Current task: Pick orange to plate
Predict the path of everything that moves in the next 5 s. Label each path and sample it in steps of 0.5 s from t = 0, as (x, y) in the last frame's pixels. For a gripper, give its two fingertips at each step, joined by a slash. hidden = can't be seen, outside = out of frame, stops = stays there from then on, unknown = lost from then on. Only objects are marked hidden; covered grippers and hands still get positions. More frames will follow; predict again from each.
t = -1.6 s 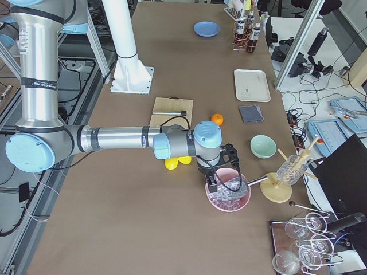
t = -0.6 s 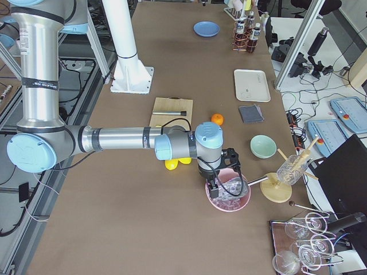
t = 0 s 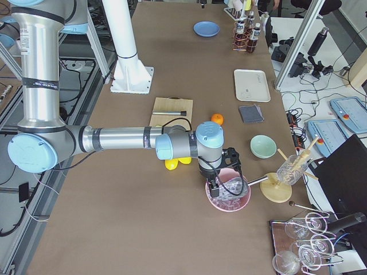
blue plate: (206, 29) (206, 29) (206, 29) (206, 29) (206, 29) (206, 29) (206, 29) (206, 29) (208, 29) (211, 31) (213, 37)
left gripper: (202, 8)/(204, 8) (202, 7)/(204, 7) (202, 7)/(204, 7) (202, 6)/(204, 6) (203, 7)/(205, 6) (206, 9)/(208, 8) (209, 16)/(209, 15) (208, 23)/(208, 21) (209, 25)/(209, 23) (212, 24)/(212, 23) (213, 29)/(213, 28)
right gripper: (215, 197)/(213, 191) (215, 197)/(213, 191) (214, 197)/(213, 191) (214, 198)/(212, 191) (214, 195)/(212, 188) (214, 190)/(213, 184) (214, 186)/(212, 180) (213, 184)/(212, 178) (214, 181)/(212, 175) (216, 176)/(214, 170) (219, 163)/(217, 157)

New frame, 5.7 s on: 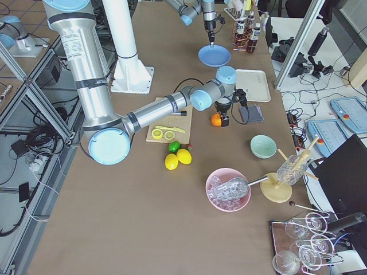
blue plate: (214, 56) (209, 64) (203, 73) (198, 81) stops
orange: (217, 120) (217, 120) (217, 120) (216, 118) (211, 105) (206, 92) (202, 80) (200, 81) stops
left gripper: (212, 47)/(212, 45) (206, 56)/(206, 54) (201, 65)/(201, 63) (197, 72)/(197, 69) (202, 66)/(202, 63) (207, 60)/(207, 57) (212, 54)/(212, 52) (213, 54)/(213, 52) (213, 54)/(213, 52) (213, 47)/(213, 45) (214, 34)/(214, 32)
right gripper: (225, 127)/(224, 121) (224, 126)/(222, 120) (222, 125)/(221, 120) (220, 123)/(219, 117) (213, 109)/(213, 104) (207, 96)/(207, 91) (201, 84)/(201, 79) (199, 85)/(200, 80) (198, 86)/(198, 80) (204, 98)/(204, 93) (215, 122)/(215, 115)

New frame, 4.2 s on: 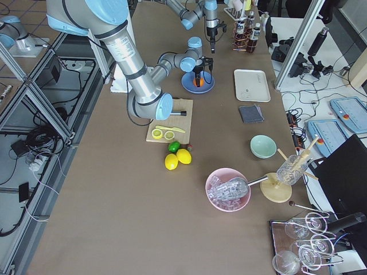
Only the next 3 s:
left gripper: (213, 54)/(213, 52) (214, 41)/(214, 39) (215, 28)/(215, 26) (216, 15)/(216, 13) outside outside outside
right gripper: (198, 87)/(198, 81) (209, 110)/(209, 104) (221, 133)/(220, 126) (233, 156)/(232, 149) (232, 176)/(231, 169) (230, 195)/(228, 188) (228, 207)/(227, 200)

